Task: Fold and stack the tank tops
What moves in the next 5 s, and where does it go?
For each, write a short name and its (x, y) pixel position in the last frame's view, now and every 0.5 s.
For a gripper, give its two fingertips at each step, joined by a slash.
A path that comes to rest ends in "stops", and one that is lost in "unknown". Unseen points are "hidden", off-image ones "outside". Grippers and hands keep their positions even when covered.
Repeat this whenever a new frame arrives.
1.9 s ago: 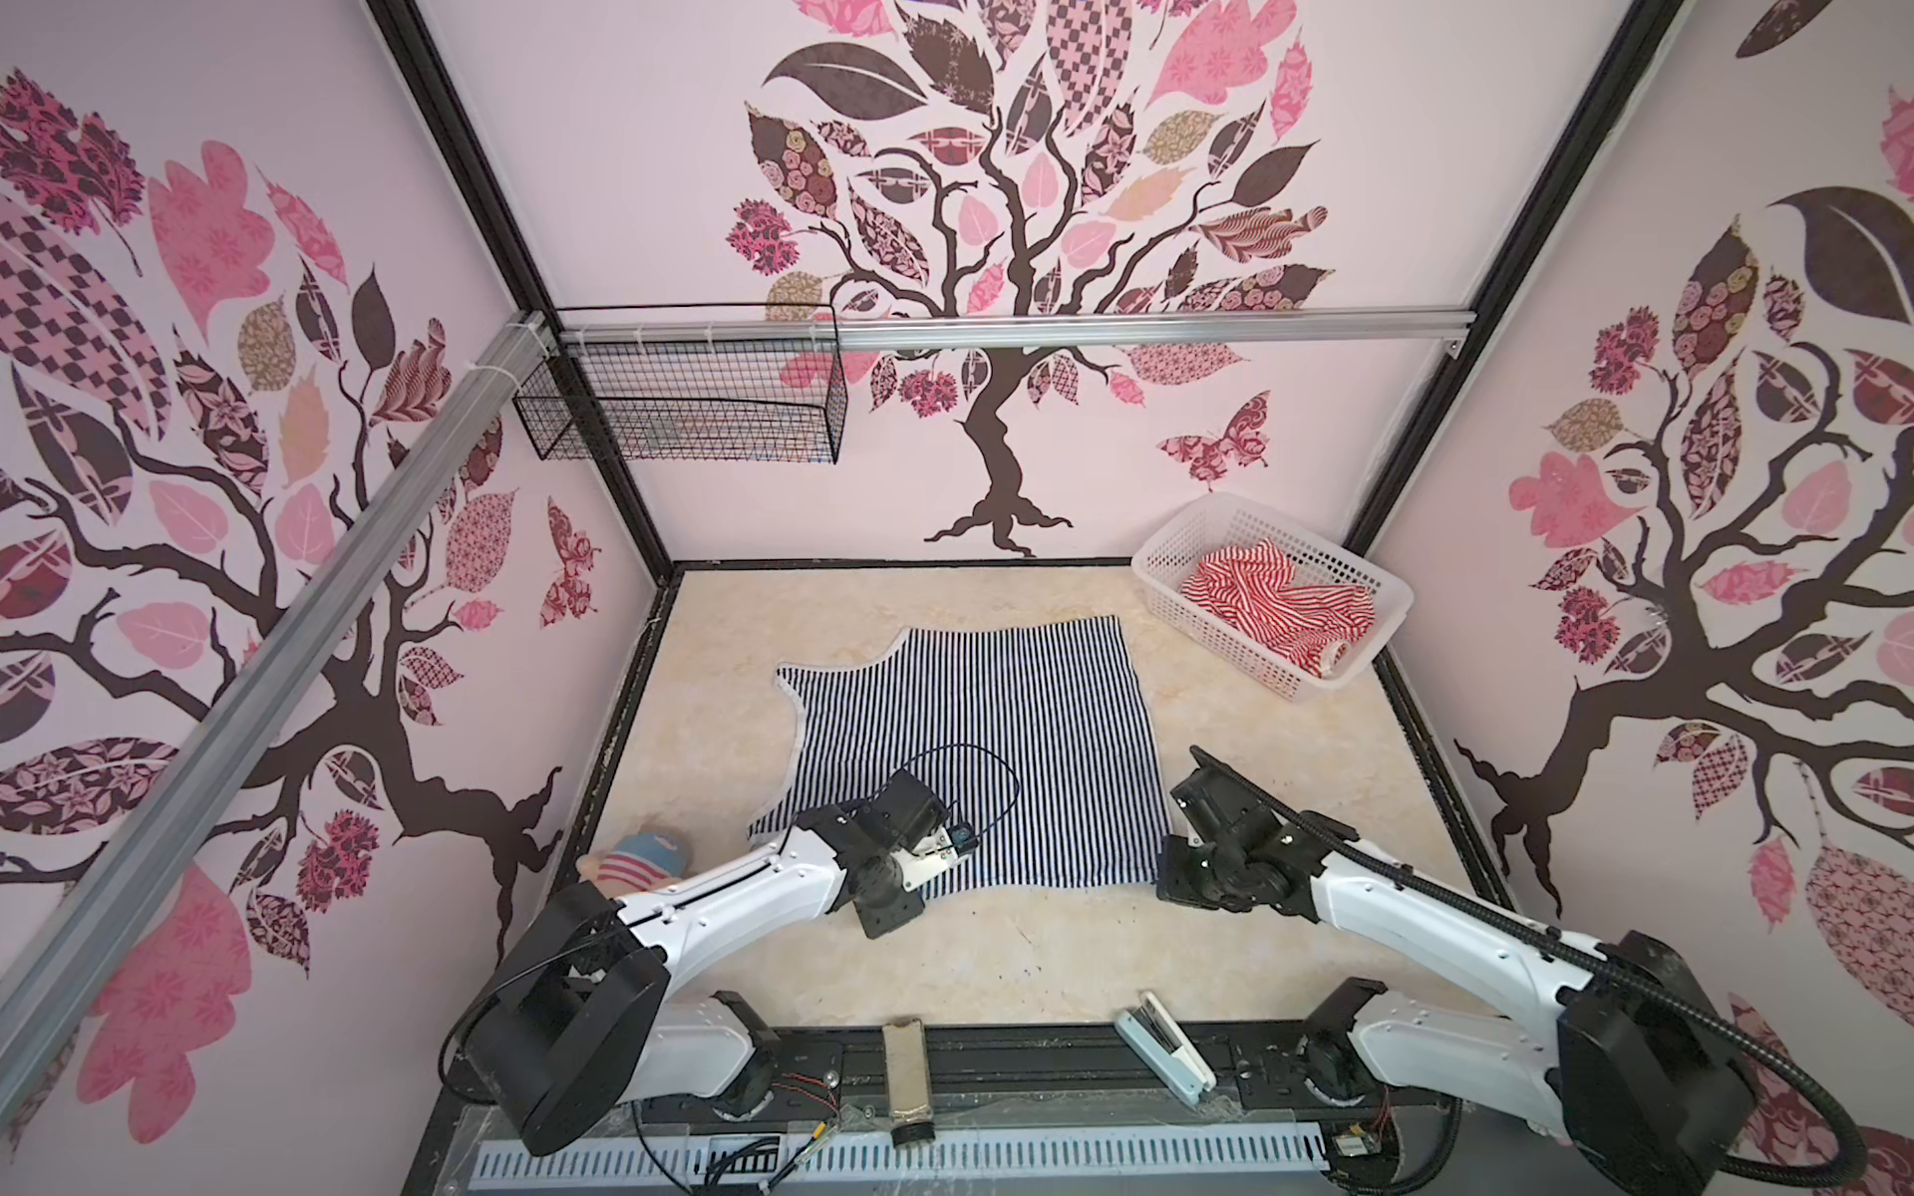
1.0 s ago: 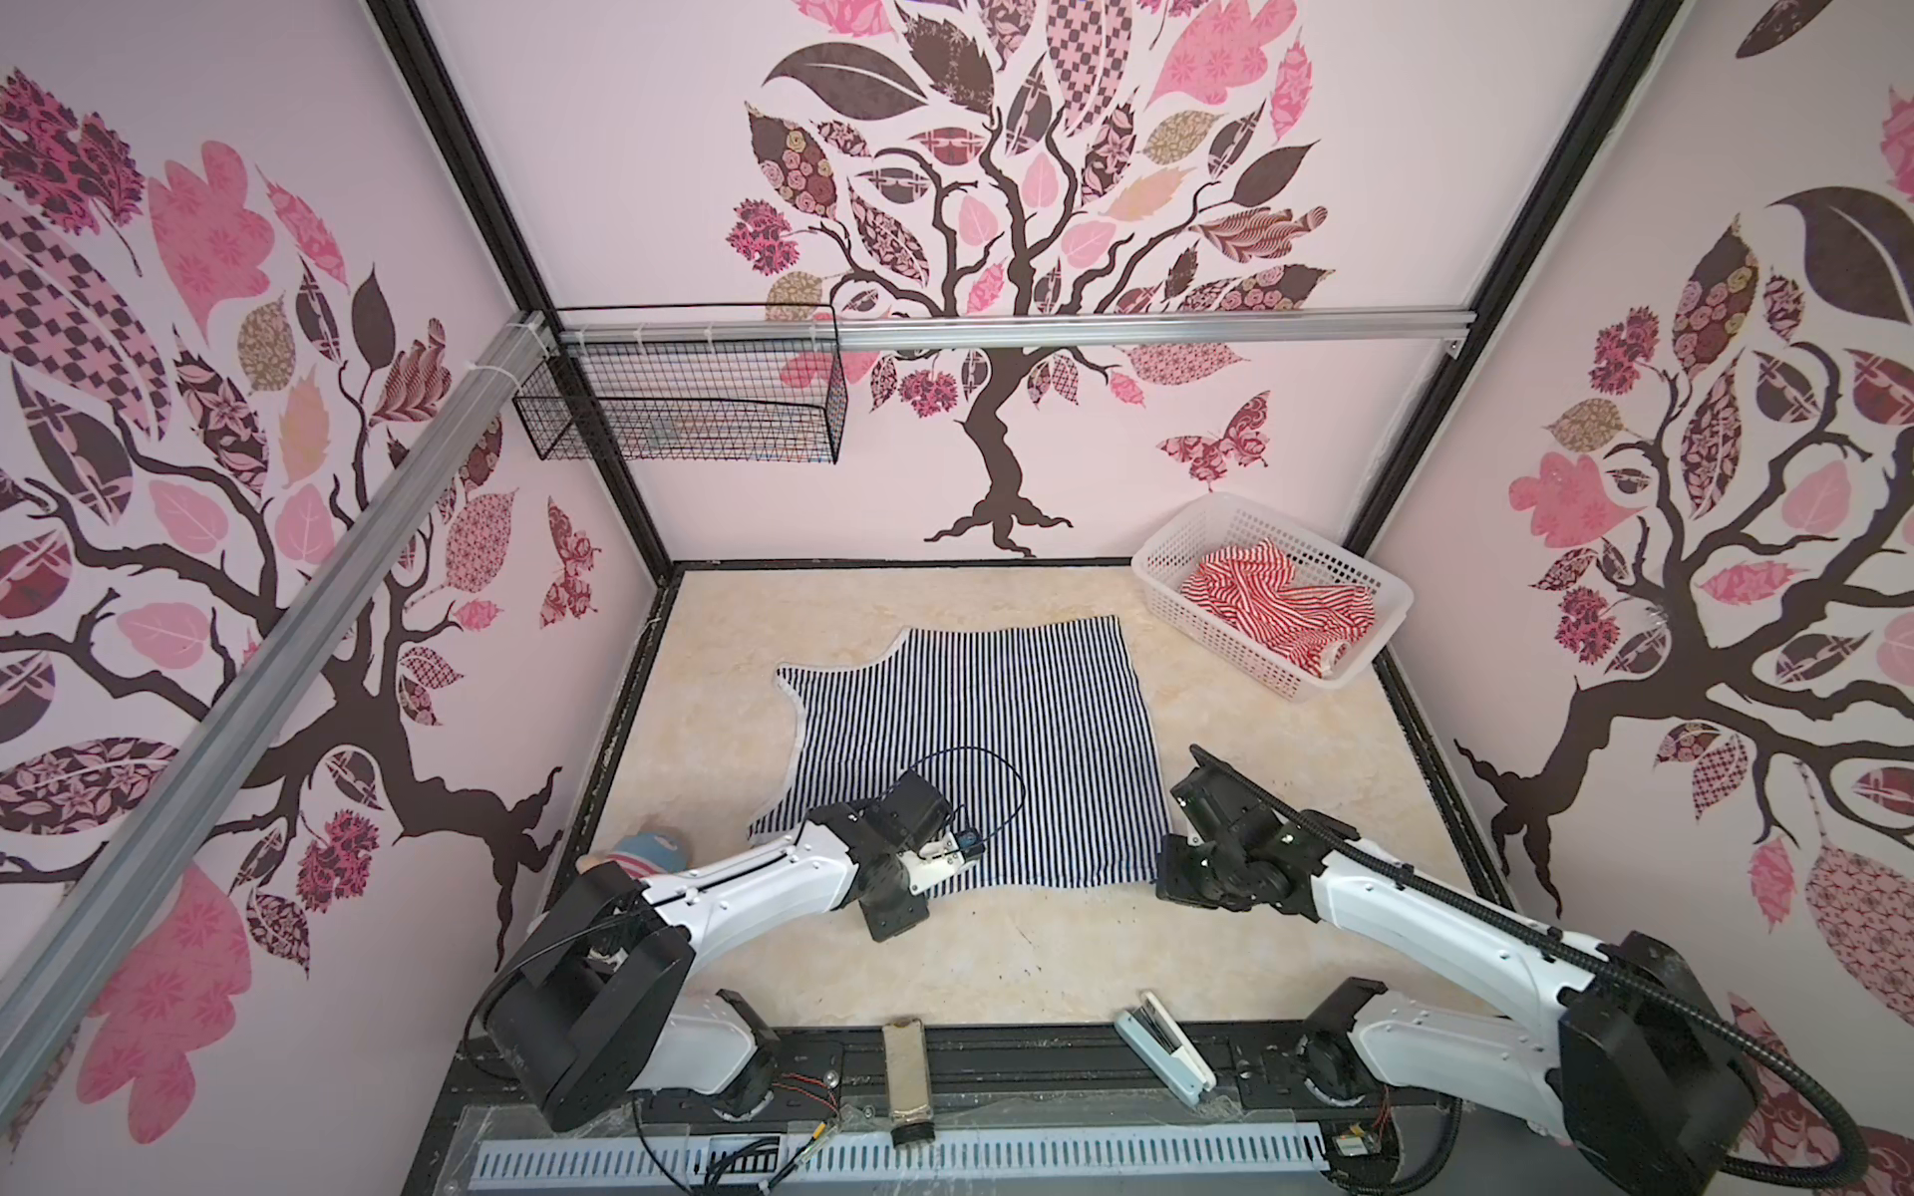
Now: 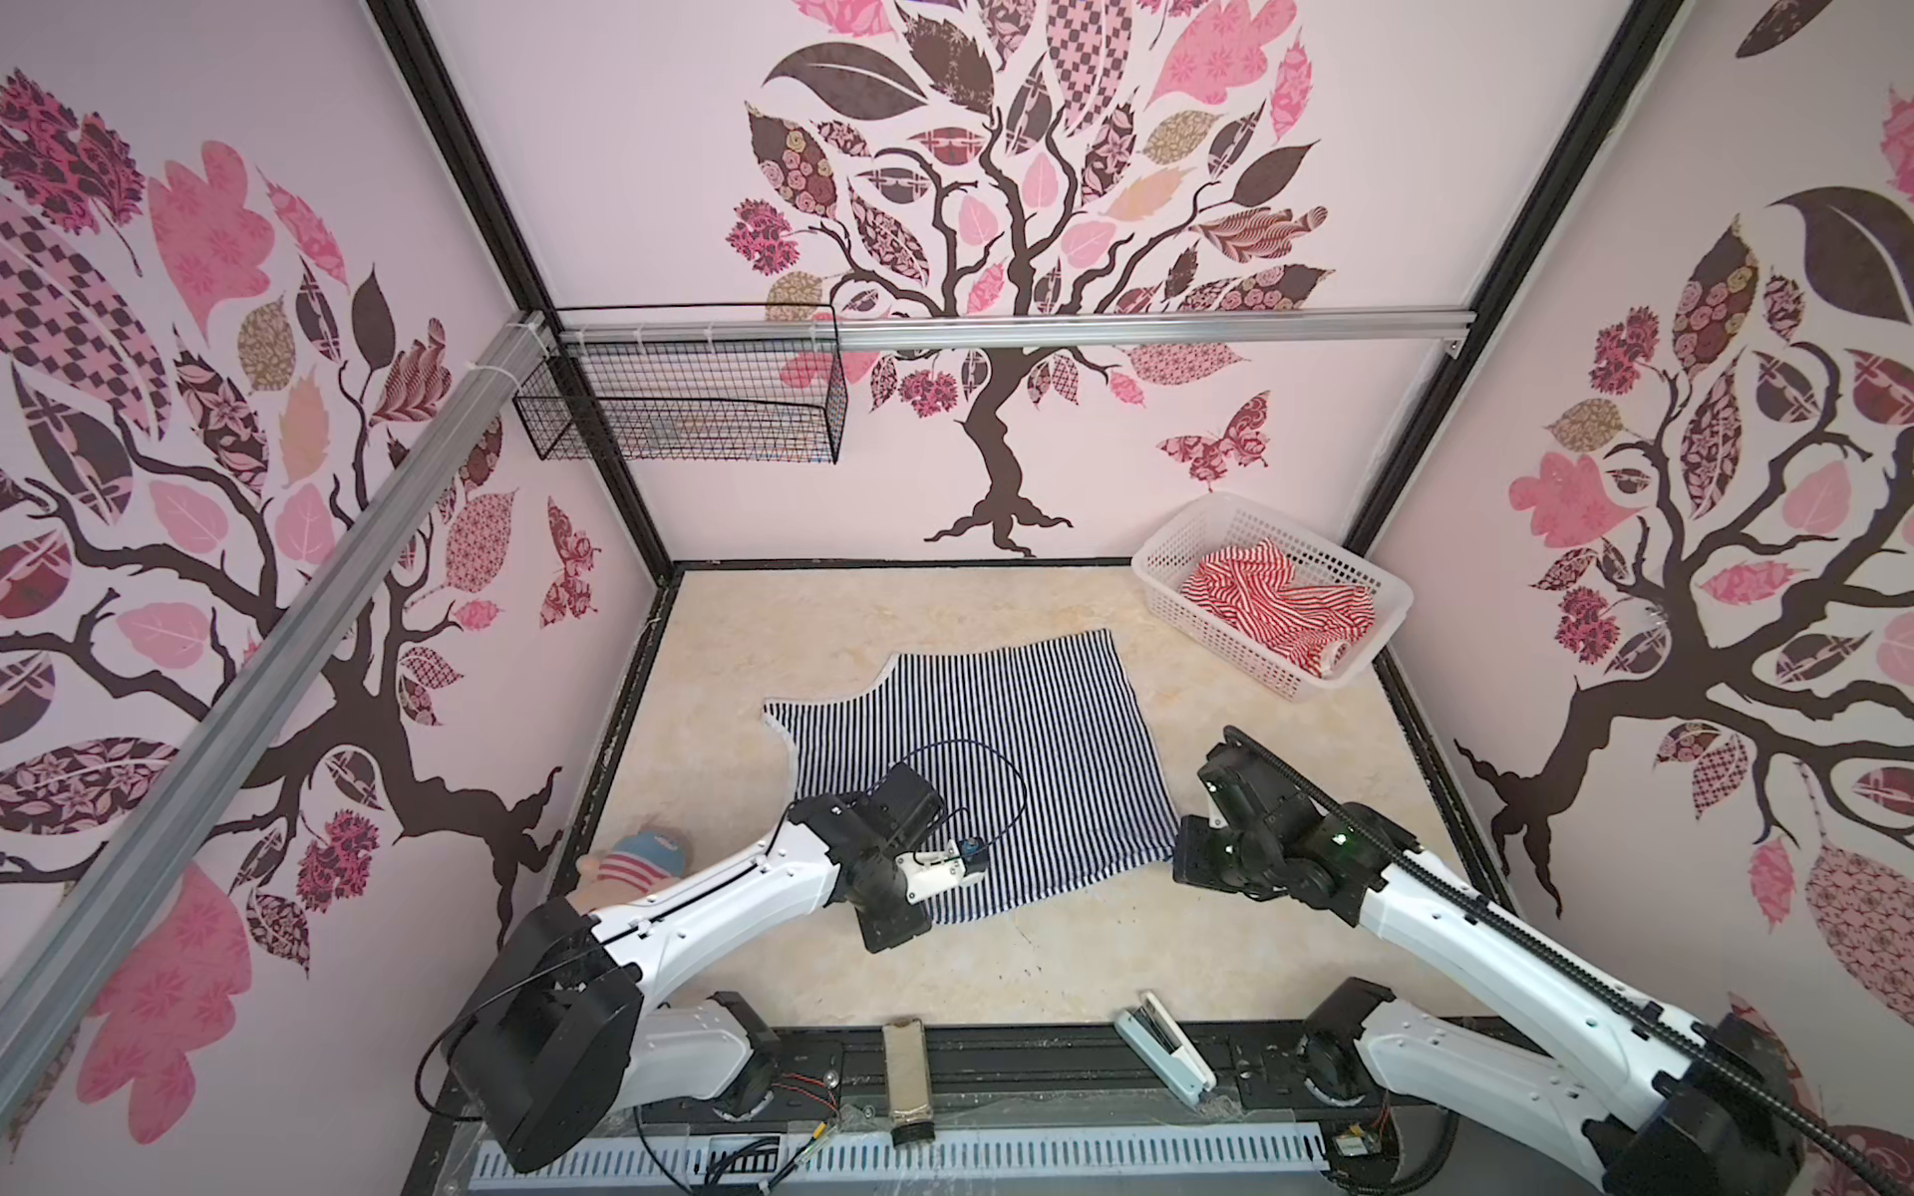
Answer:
left gripper: (879, 945)/(927, 924) (879, 889)/(922, 865) (893, 852)/(926, 828) (898, 822)/(931, 799) (890, 809)/(920, 786) (881, 795)/(910, 773) (846, 821)/(877, 795) (772, 909)/(810, 870) (786, 918)/(822, 885) (810, 930)/(849, 903) (806, 919)/(844, 893)
right gripper: (1175, 867)/(1178, 846) (1160, 835)/(1163, 814) (1157, 807)/(1160, 786) (1144, 778)/(1147, 757) (1138, 766)/(1141, 745) (1131, 755)/(1134, 734) (1119, 764)/(1122, 741) (1097, 804)/(1101, 777) (1133, 783)/(1137, 759) stops

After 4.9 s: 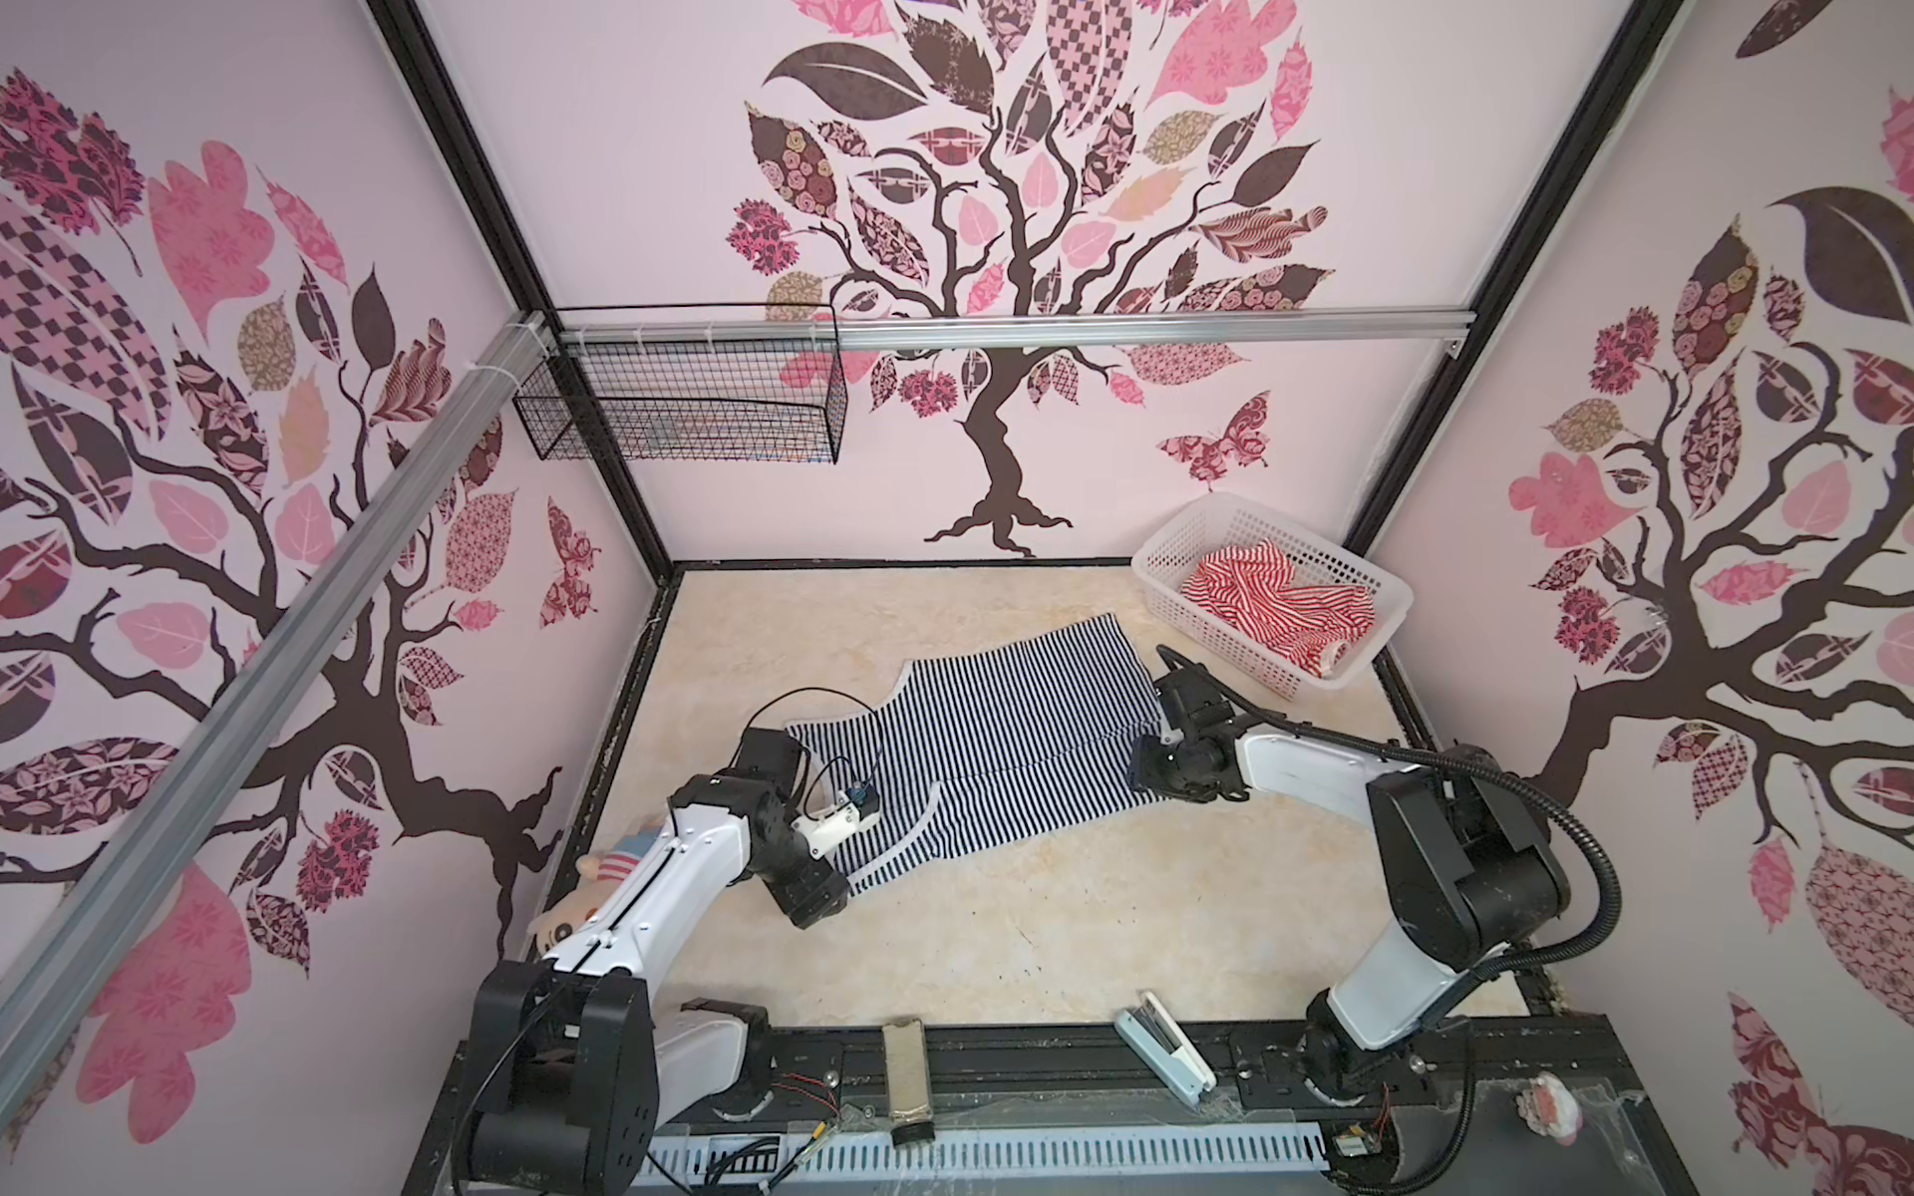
left gripper: (808, 921)/(846, 894) (797, 913)/(834, 889) (784, 900)/(817, 878) (785, 899)/(816, 878) (816, 840)/(850, 813) (876, 791)/(909, 762) (915, 785)/(943, 758) stops

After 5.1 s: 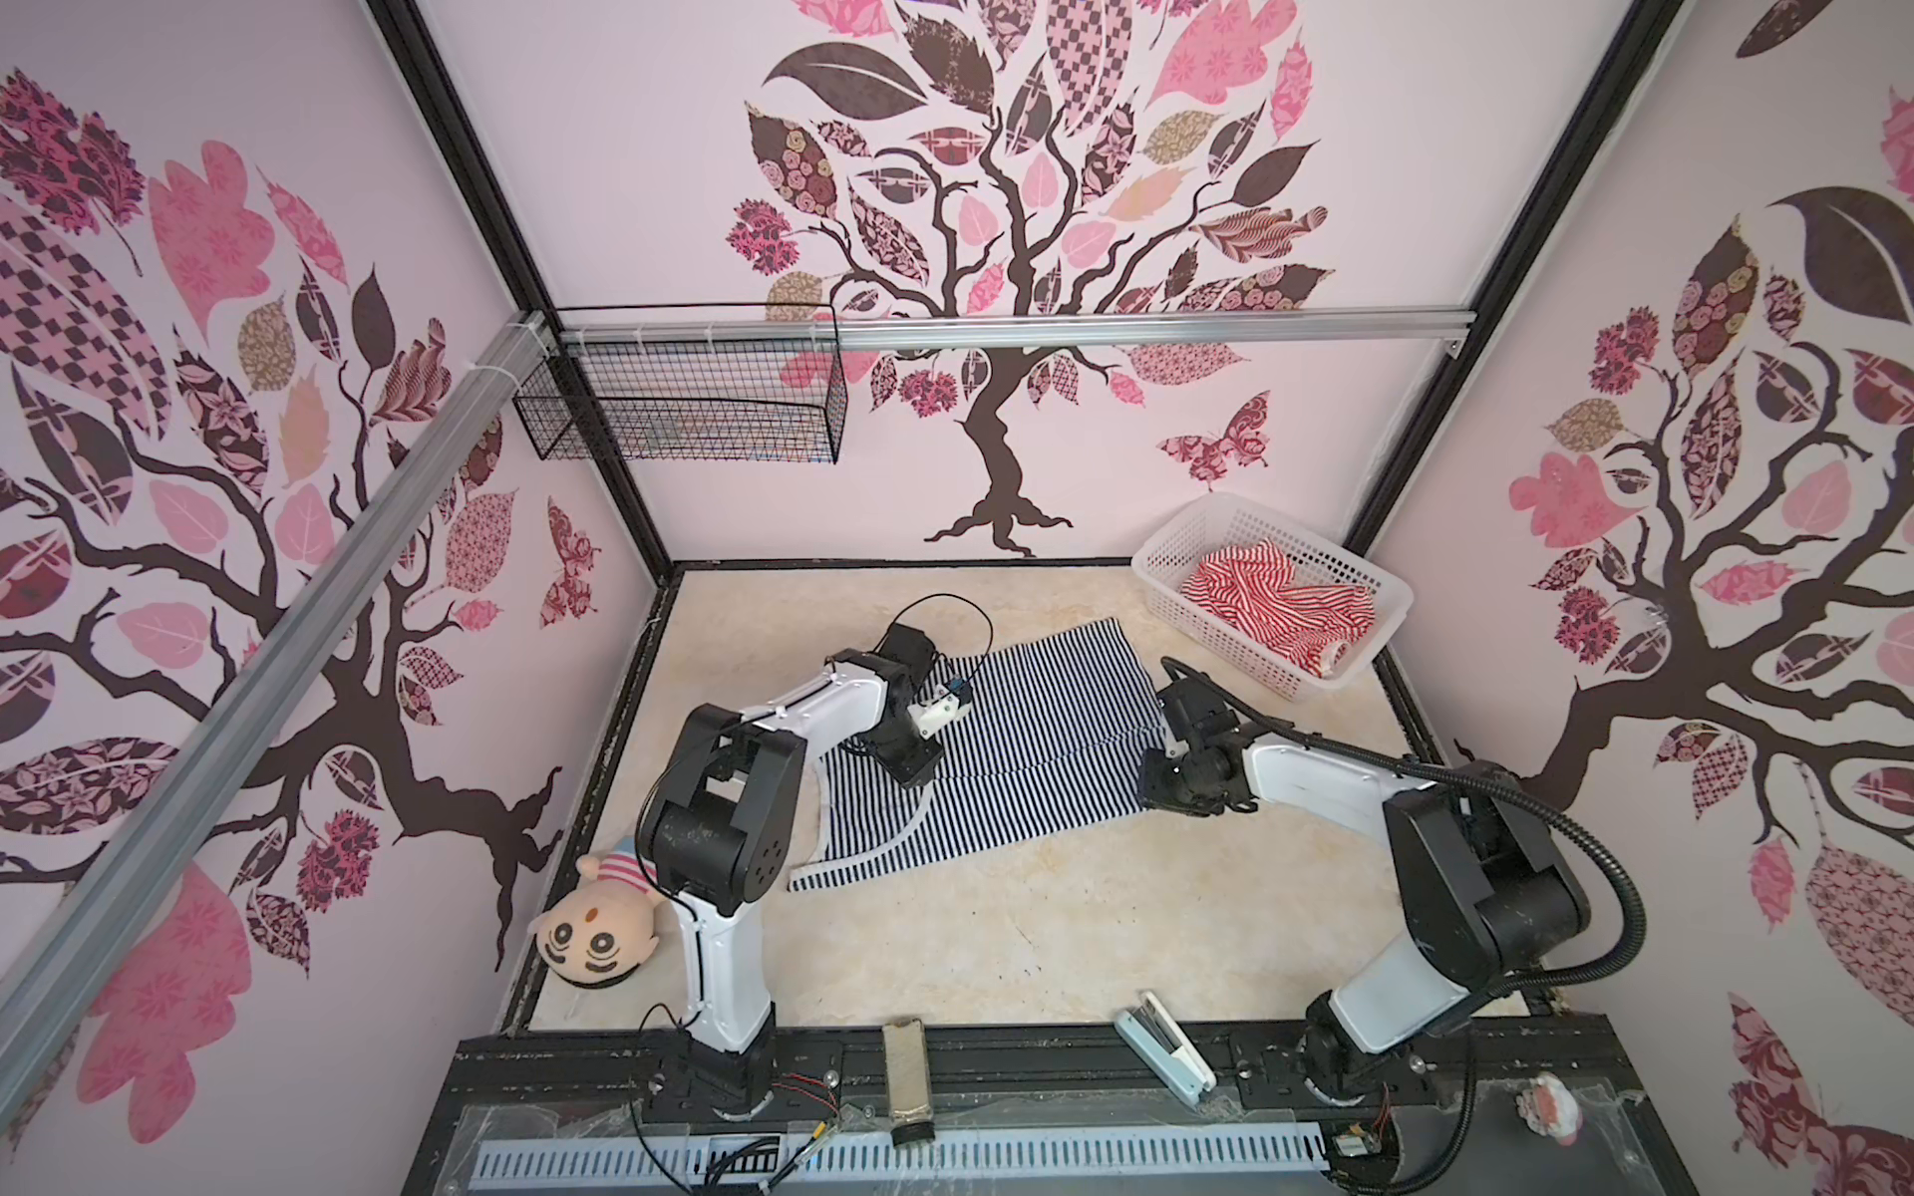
left gripper: (909, 780)/(939, 753) (881, 806)/(914, 779) (845, 892)/(878, 865) (809, 895)/(845, 868) (872, 731)/(900, 709) (930, 661)/(954, 640) (951, 673)/(972, 655) stops
right gripper: (1142, 798)/(1145, 768) (1137, 768)/(1139, 739) (1137, 797)/(1139, 770) (1126, 861)/(1129, 831) (1137, 738)/(1143, 706) (1148, 694)/(1154, 664) (1151, 694)/(1157, 664) (1148, 682)/(1154, 655) stops

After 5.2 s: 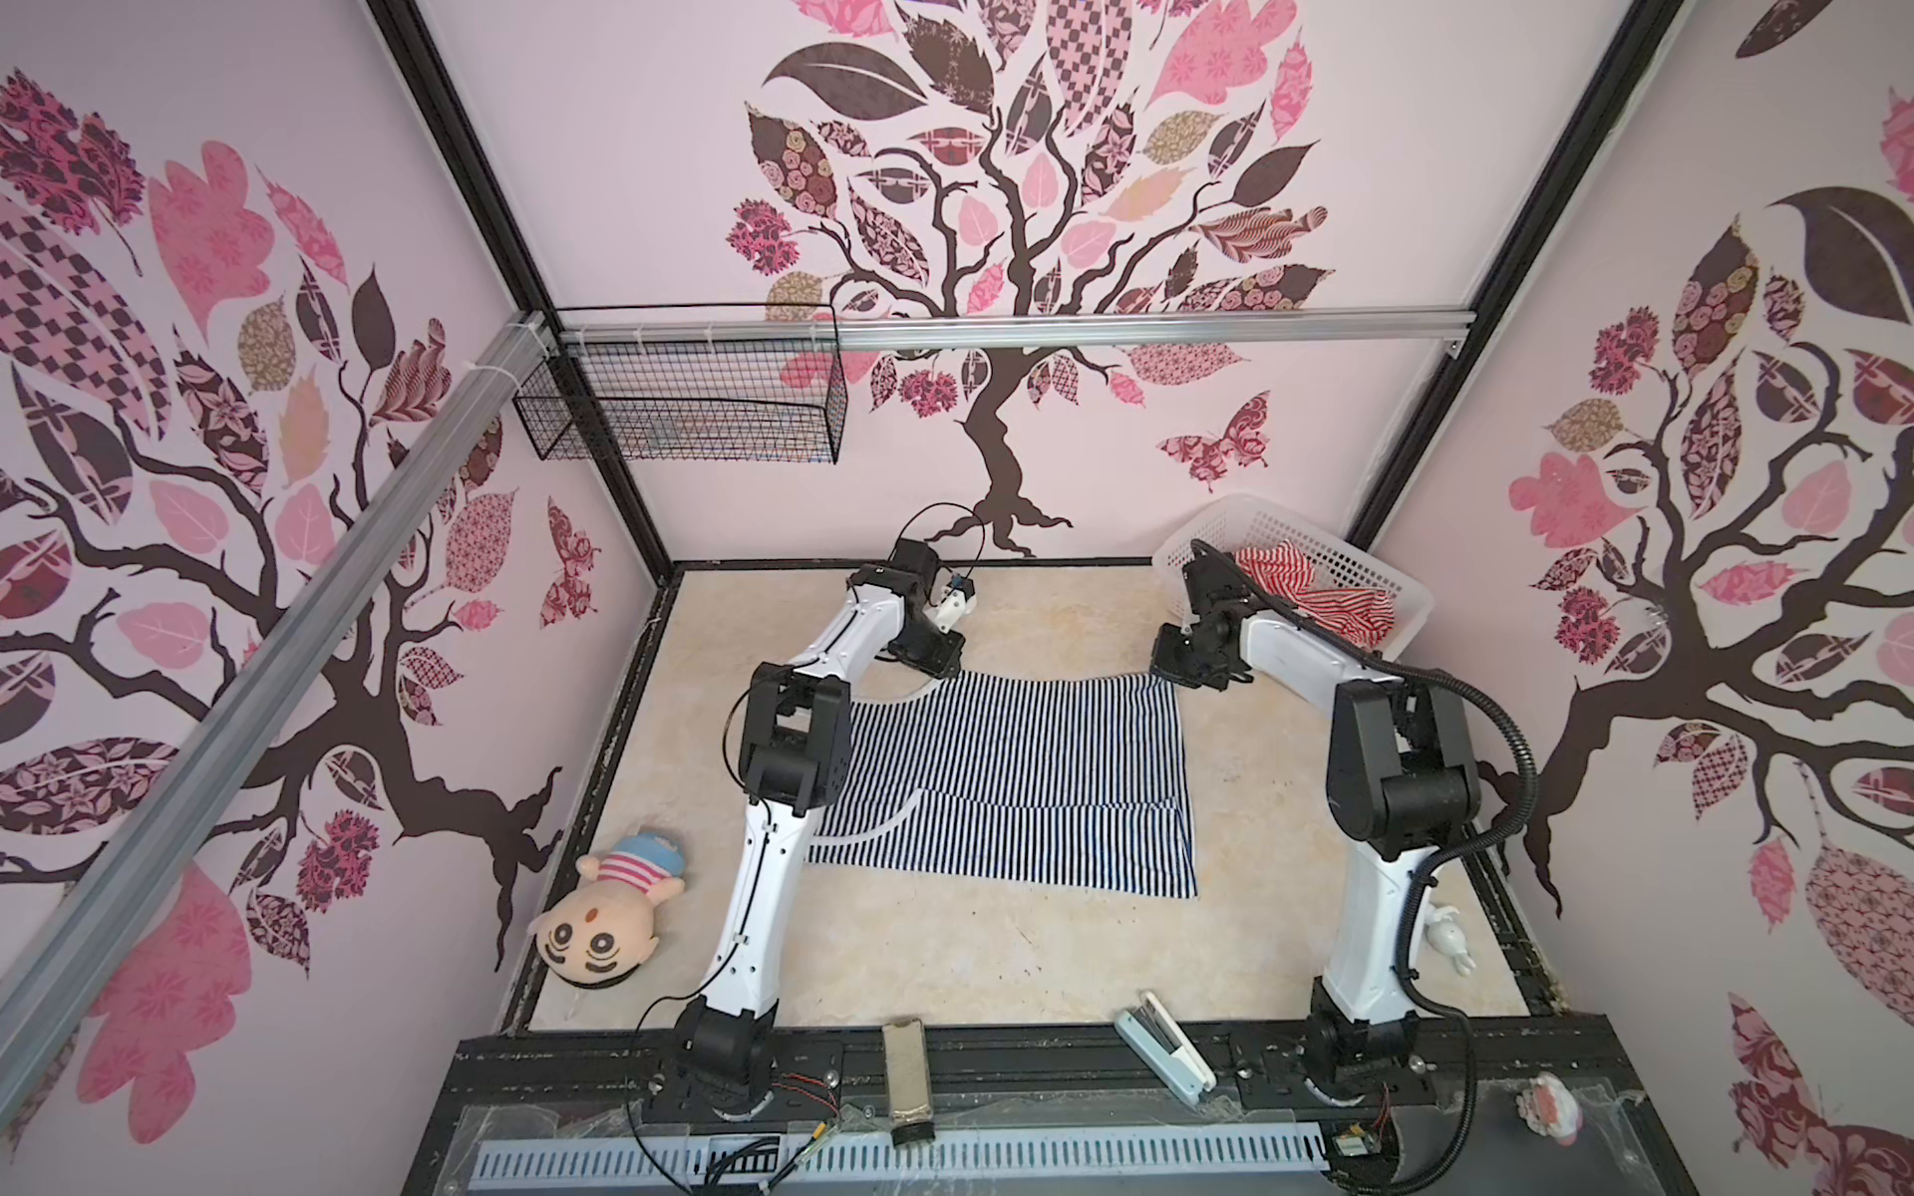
navy and white striped tank top: (996, 780) (995, 784) (992, 789) (989, 803) (987, 807) (987, 807) (987, 806) (990, 801) (990, 801) (990, 801) (966, 814)
left gripper: (942, 679)/(963, 658) (933, 684)/(953, 666) (916, 698)/(937, 680) (906, 733)/(930, 715) (904, 759)/(928, 737) (901, 760)/(925, 736) (900, 767)/(926, 740) (845, 736)/(869, 709) (882, 736)/(906, 709) (882, 739)/(906, 712) (927, 683)/(953, 656)
right gripper: (1151, 676)/(1157, 658) (1160, 697)/(1166, 679) (1170, 719)/(1177, 698) (1174, 755)/(1180, 734) (1170, 772)/(1177, 750) (1165, 767)/(1173, 740) (1135, 784)/(1141, 757) (1141, 782)/(1147, 755) (1133, 759)/(1139, 733) (1137, 768)/(1142, 742) (1096, 841)/(1102, 812)

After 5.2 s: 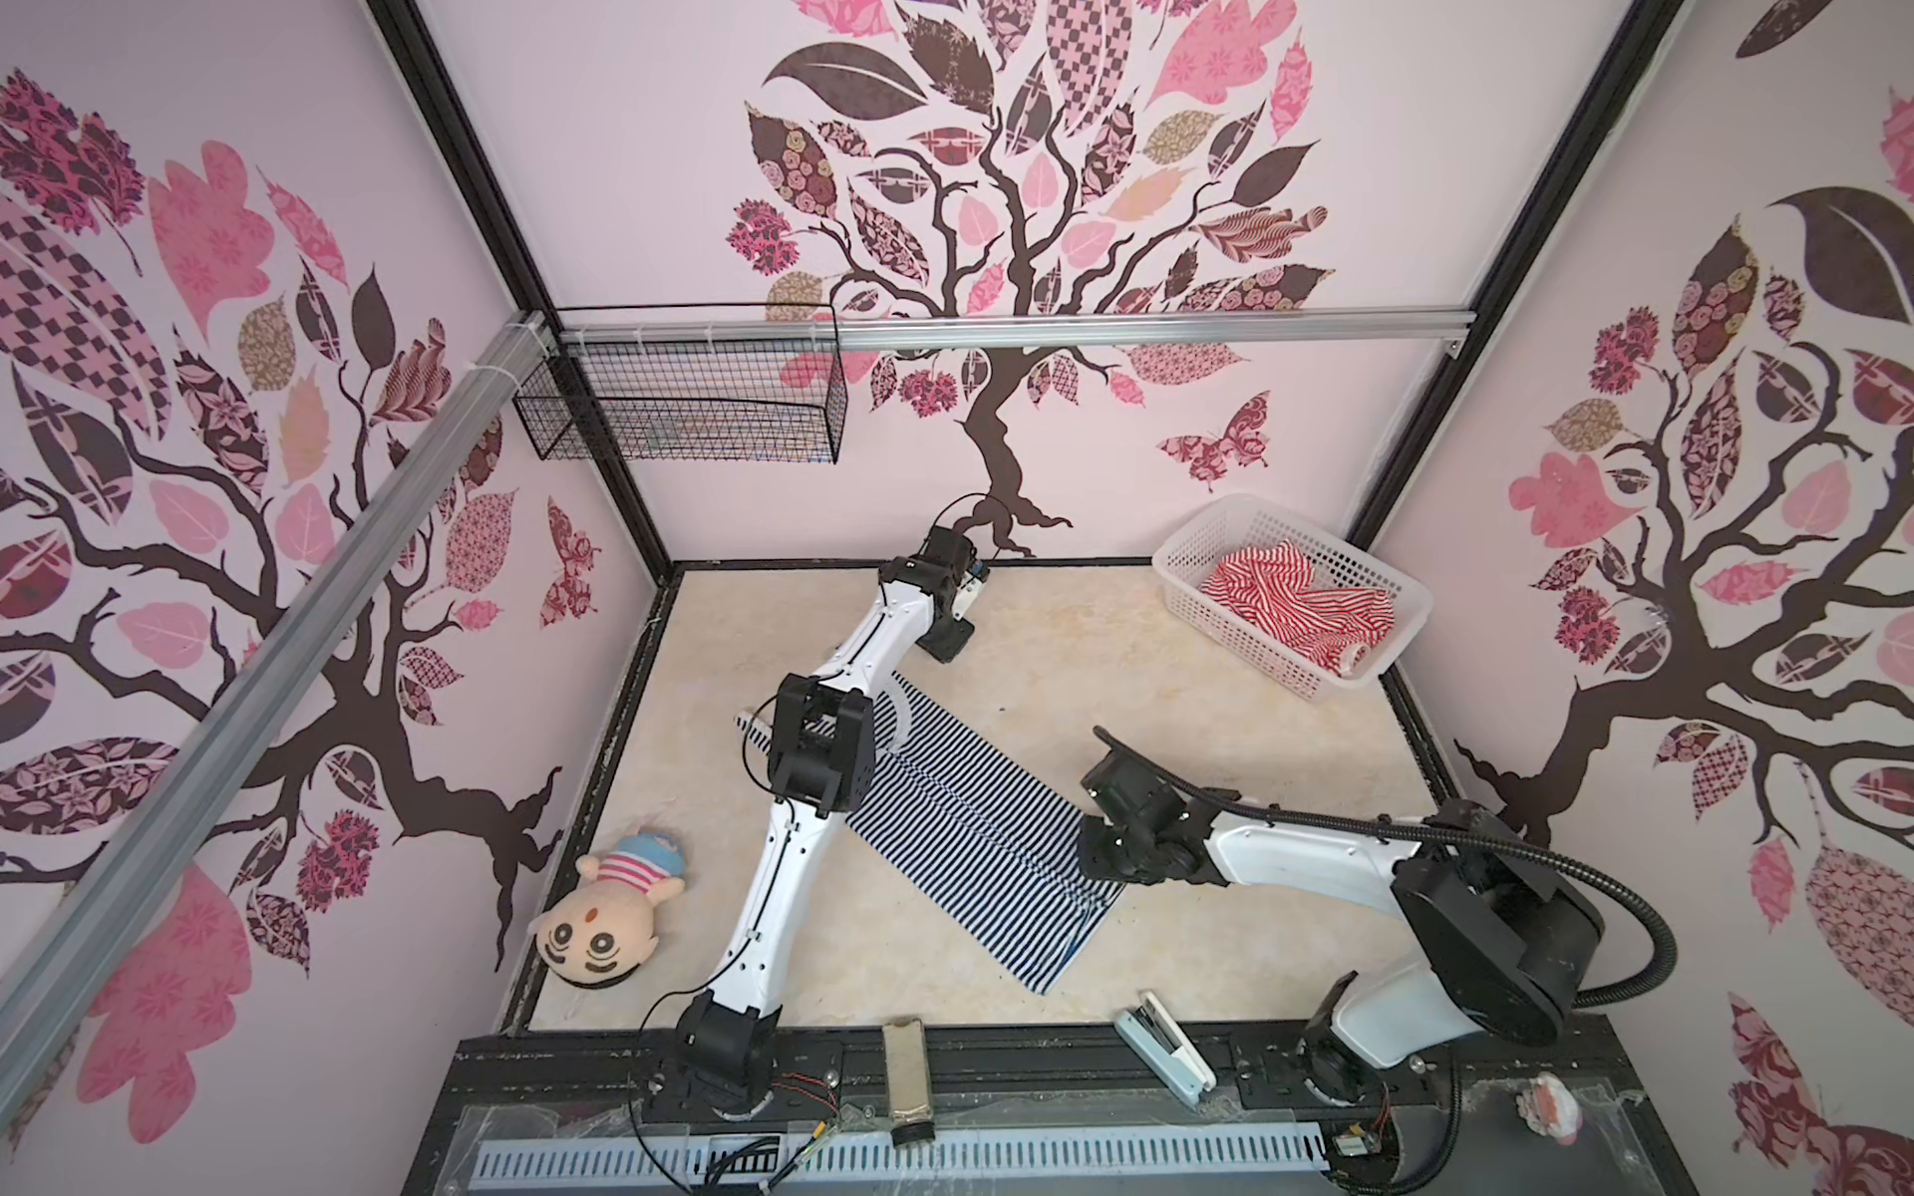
navy and white striped tank top: (957, 819) (964, 830) (970, 831) (979, 820) (1003, 785) stops
left gripper: (945, 661)/(972, 634) (896, 717)/(920, 686) (858, 787)/(886, 756) (867, 778)/(895, 750) (938, 704)/(962, 679) (920, 724)/(947, 695) (888, 803)/(924, 771) (873, 933)/(924, 903) (894, 953)/(947, 928) (900, 964)/(951, 942) (907, 963)/(956, 944)
right gripper: (1080, 870)/(1086, 840) (1047, 847)/(1048, 814) (1041, 851)/(1041, 818) (1052, 864)/(1052, 834) (1063, 869)/(1063, 840) (1070, 872)/(1070, 837) (1081, 888)/(1086, 850) (1101, 924)/(1115, 891) (1103, 922)/(1115, 893) (1099, 914)/(1111, 892) (1096, 905)/(1108, 886)

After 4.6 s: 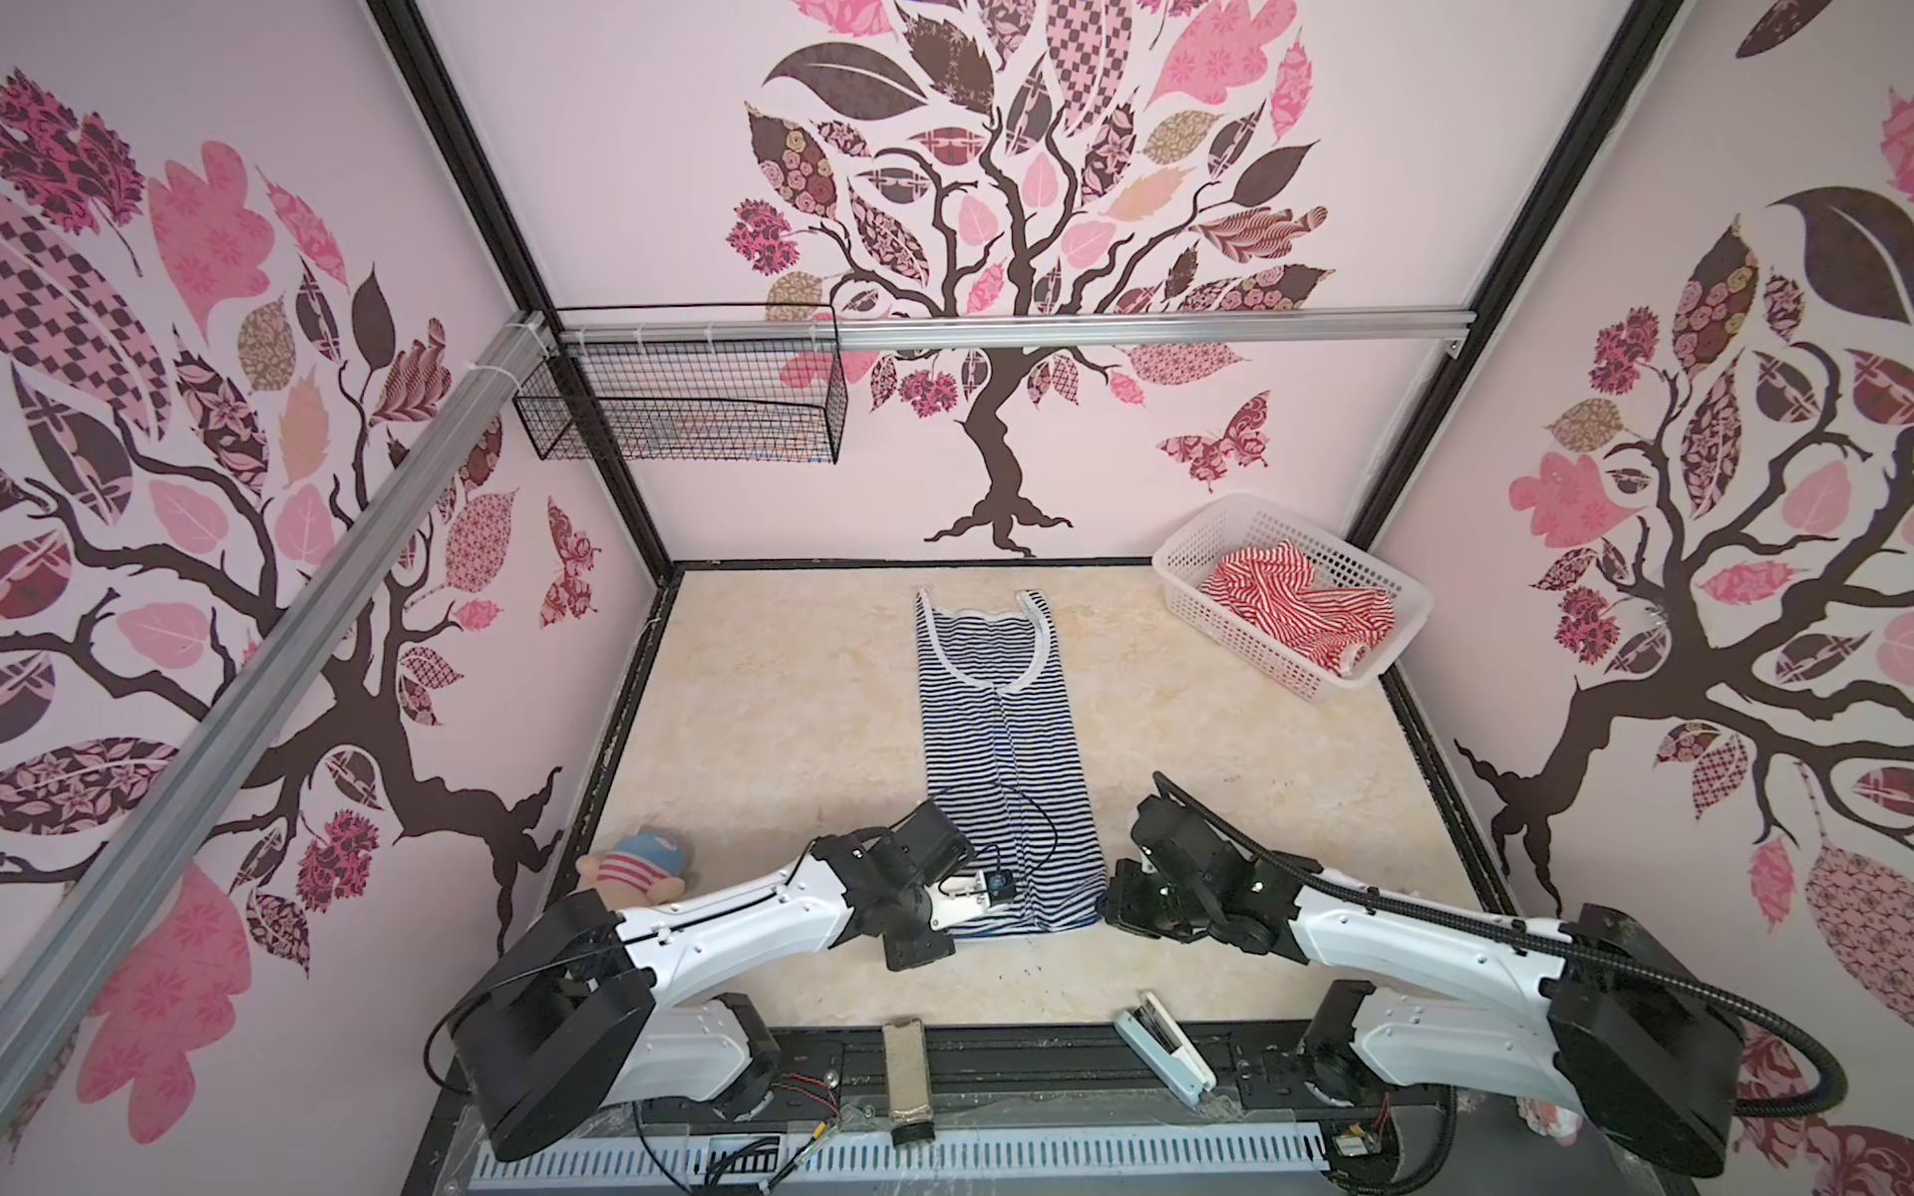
navy and white striped tank top: (1008, 780) (1006, 782) (1005, 786) (1004, 794) (1003, 769) (1008, 745) (1011, 745) (1005, 742) (999, 739) (999, 739) (996, 759)
left gripper: (900, 966)/(951, 945) (908, 962)/(958, 943) (916, 959)/(965, 940) (918, 939)/(971, 918) (913, 863)/(962, 838) (900, 768)/(942, 739) (903, 750)/(939, 724) (903, 750)/(936, 724) (894, 739)/(924, 706) (945, 819)/(978, 792) (930, 849)/(966, 822)
right gripper: (1097, 912)/(1110, 891) (1096, 904)/(1108, 884) (1101, 895)/(1112, 878) (1122, 873)/(1131, 858) (1107, 795)/(1115, 780) (1077, 703)/(1086, 688) (1059, 691)/(1068, 676) (1038, 676)/(1047, 658) (1050, 688)/(1065, 661) (1077, 768)/(1088, 736) (1074, 822)/(1086, 792)

